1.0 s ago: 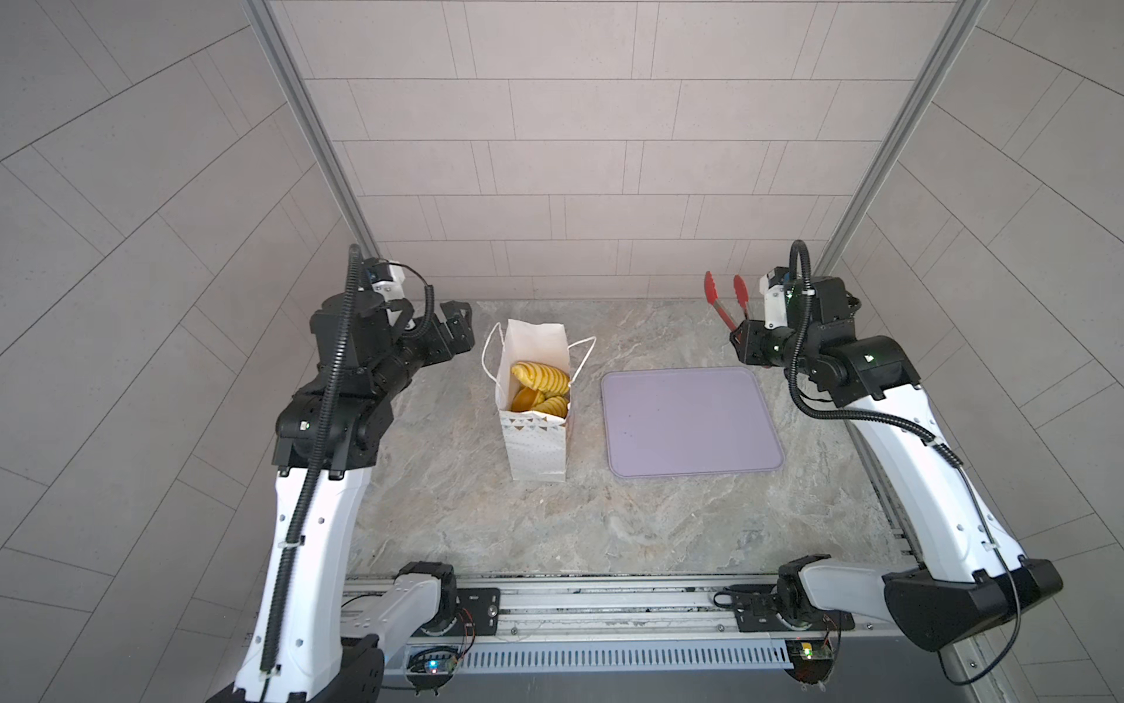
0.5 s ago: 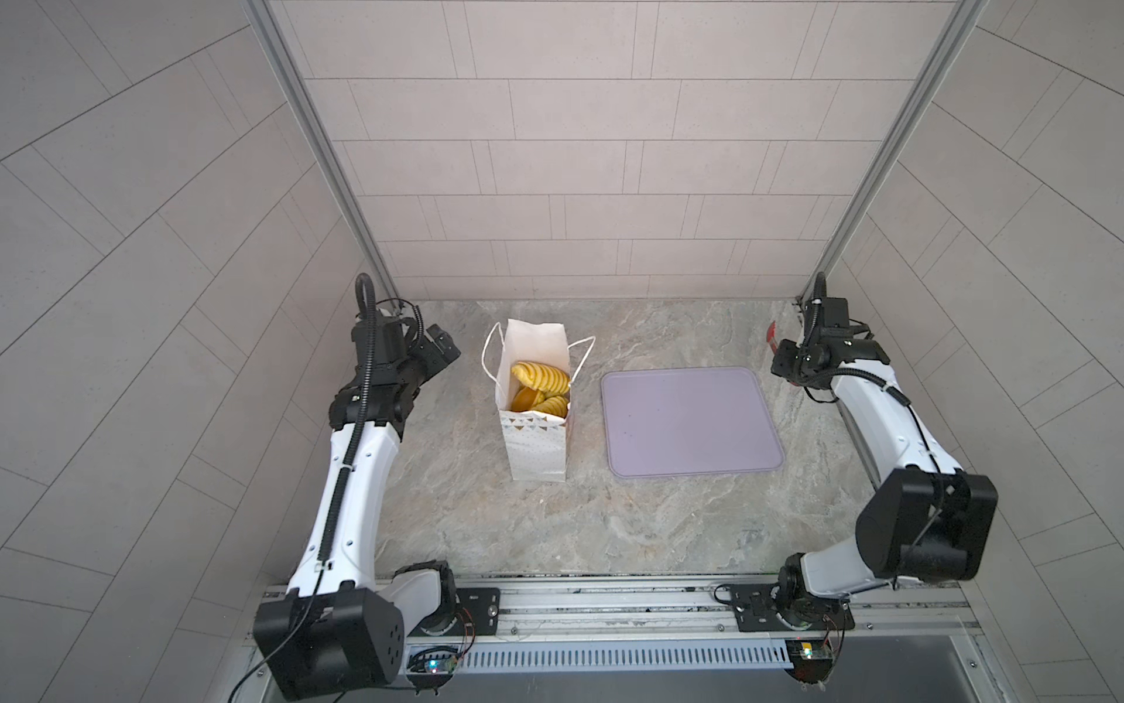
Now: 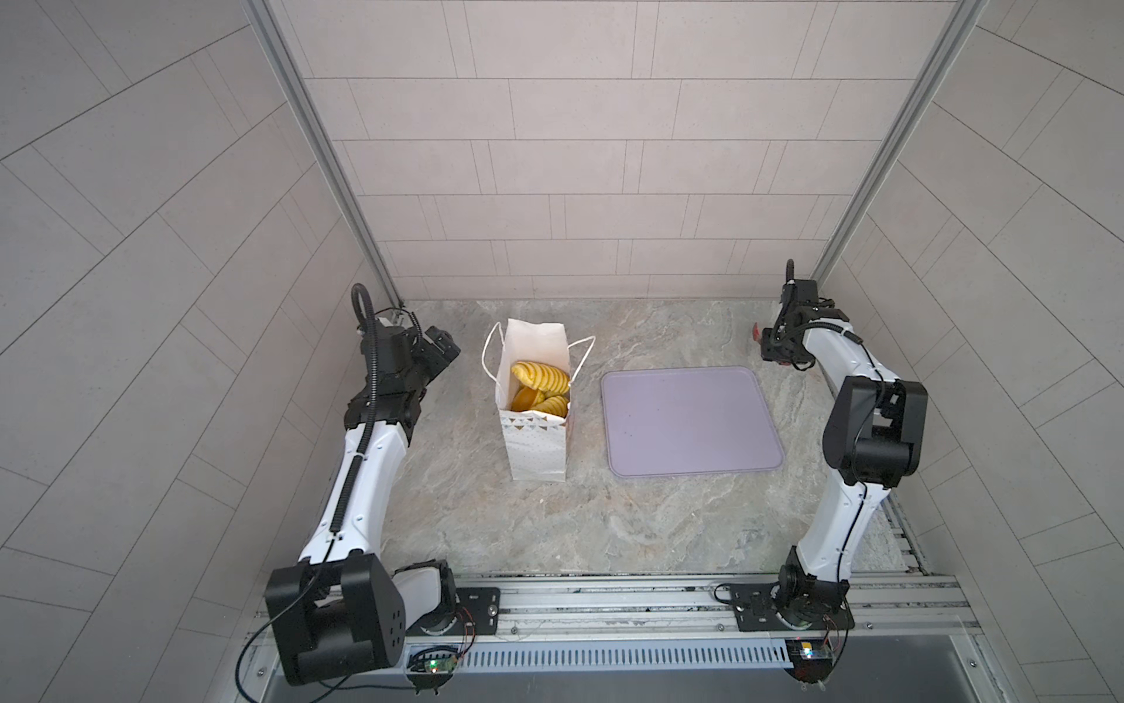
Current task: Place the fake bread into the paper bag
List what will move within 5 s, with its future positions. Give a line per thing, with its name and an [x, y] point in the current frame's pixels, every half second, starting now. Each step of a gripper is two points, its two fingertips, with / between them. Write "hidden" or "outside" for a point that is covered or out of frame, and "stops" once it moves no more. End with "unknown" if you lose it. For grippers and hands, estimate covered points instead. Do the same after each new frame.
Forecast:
red-tipped tongs: [776, 346] [786, 361] stops
left gripper: [430, 329]/[455, 351] [428, 329]/[452, 350] [425, 328]/[450, 350] [423, 327]/[448, 350] [425, 339]/[457, 357] [421, 363]/[468, 368] [422, 379]/[473, 381] [432, 394]/[483, 398] [432, 388]/[485, 392] [423, 406]/[479, 406] [432, 393]/[486, 395]
right gripper: [766, 348]/[785, 343] [773, 363]/[796, 362] [774, 359]/[802, 361] [769, 343]/[804, 346] [764, 361]/[811, 368] [745, 385]/[801, 392] [737, 390]/[792, 397] [736, 388]/[792, 395] [736, 387]/[794, 394] [738, 397]/[797, 406] [734, 396]/[795, 404]

